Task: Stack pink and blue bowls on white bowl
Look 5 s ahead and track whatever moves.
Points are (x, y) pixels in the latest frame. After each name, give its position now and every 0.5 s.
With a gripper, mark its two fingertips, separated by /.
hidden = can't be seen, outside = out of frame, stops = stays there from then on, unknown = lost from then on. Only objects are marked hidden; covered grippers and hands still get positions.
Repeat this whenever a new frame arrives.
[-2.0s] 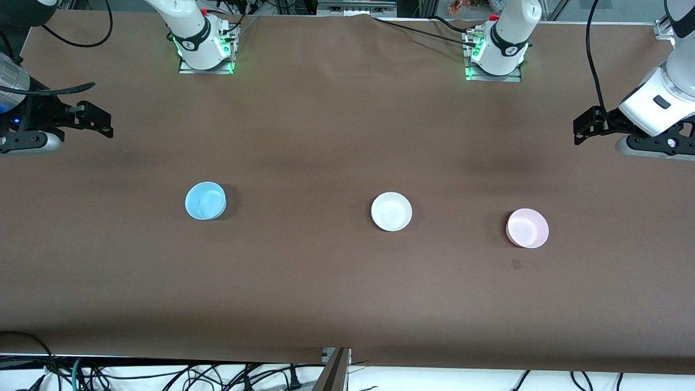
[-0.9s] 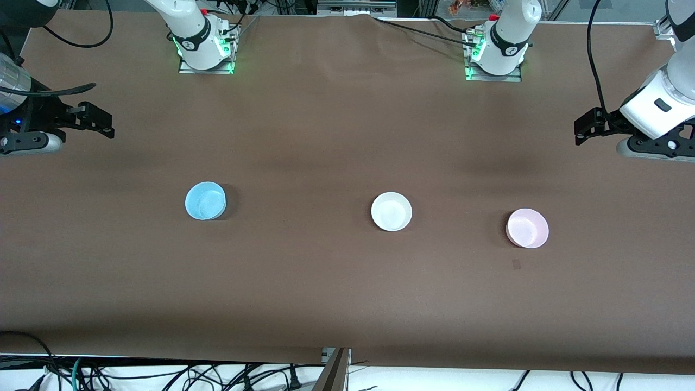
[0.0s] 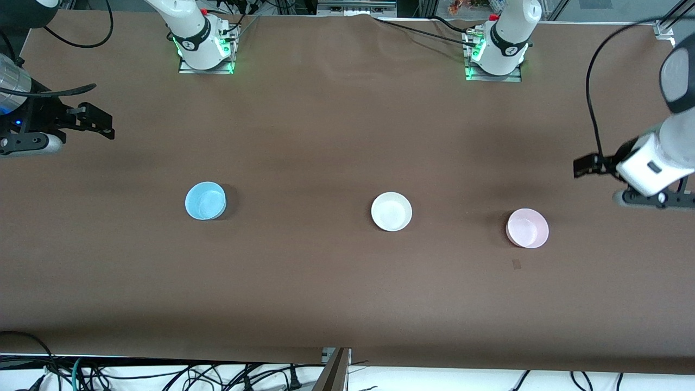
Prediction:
pink bowl: (528, 228) (528, 228) (528, 228) (528, 228) (529, 227) (530, 226) (486, 215) (437, 203) (397, 193) (389, 198) (391, 203)
robot's left gripper: (576, 175)/(617, 178) (554, 205)/(589, 216) (555, 226)/(581, 247) (539, 232)/(561, 253) (537, 236)/(546, 246) (539, 241)/(540, 241) (504, 232)/(504, 233) (444, 215)/(445, 215) (413, 203)/(414, 204) (402, 204)/(403, 205) (404, 215)/(405, 216)
robot's right gripper: (67, 139)/(111, 136) (70, 142)/(114, 138) (81, 147)/(124, 143) (91, 156)/(132, 152) (106, 180)/(143, 177) (132, 197)/(165, 195) (145, 204)/(176, 202) (160, 212)/(189, 210) (162, 208)/(191, 206) (165, 200)/(192, 198) (174, 199)/(187, 198)

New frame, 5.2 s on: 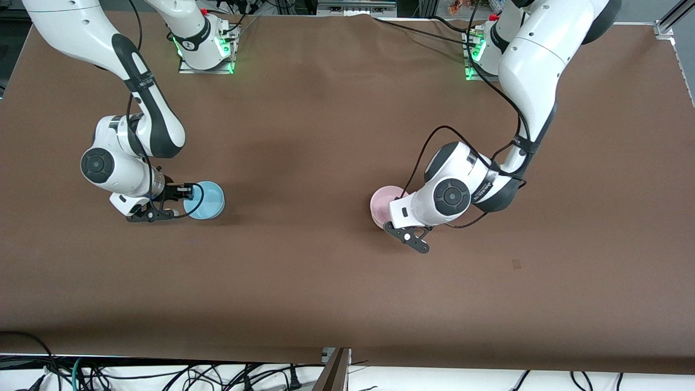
blue bowl: (204, 201) (205, 200) (206, 197) (262, 197) (320, 198) (364, 200) (381, 205) (392, 207) stops
robot's left gripper: (405, 216)/(406, 216) (404, 218)/(405, 218) (400, 210)/(416, 220) (431, 202)/(461, 218) (516, 206)/(556, 216) (556, 177)/(601, 181) (569, 164)/(615, 165) (574, 140)/(619, 139) stops
robot's right gripper: (176, 198)/(190, 197) (184, 198)/(190, 197) (188, 198)/(189, 198) (218, 204)/(219, 204) (292, 198)/(292, 198) (356, 198)/(357, 199) (372, 203)/(373, 204) stops

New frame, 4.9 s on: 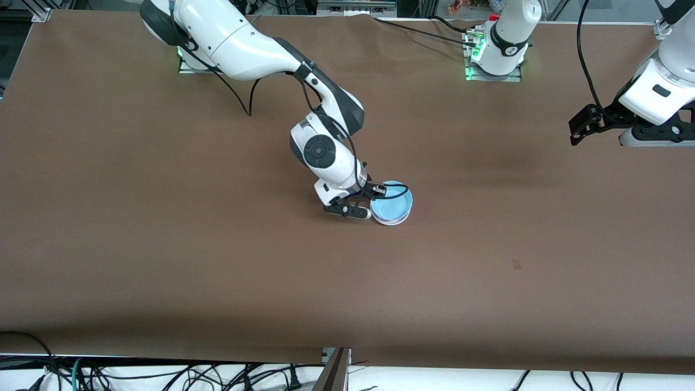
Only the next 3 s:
robot's right gripper: (372, 198)/(373, 198) (363, 199)/(380, 201) (334, 205)/(365, 207) (257, 217)/(291, 211) (167, 194)/(205, 187) (103, 173)/(146, 170) (53, 157)/(99, 156)

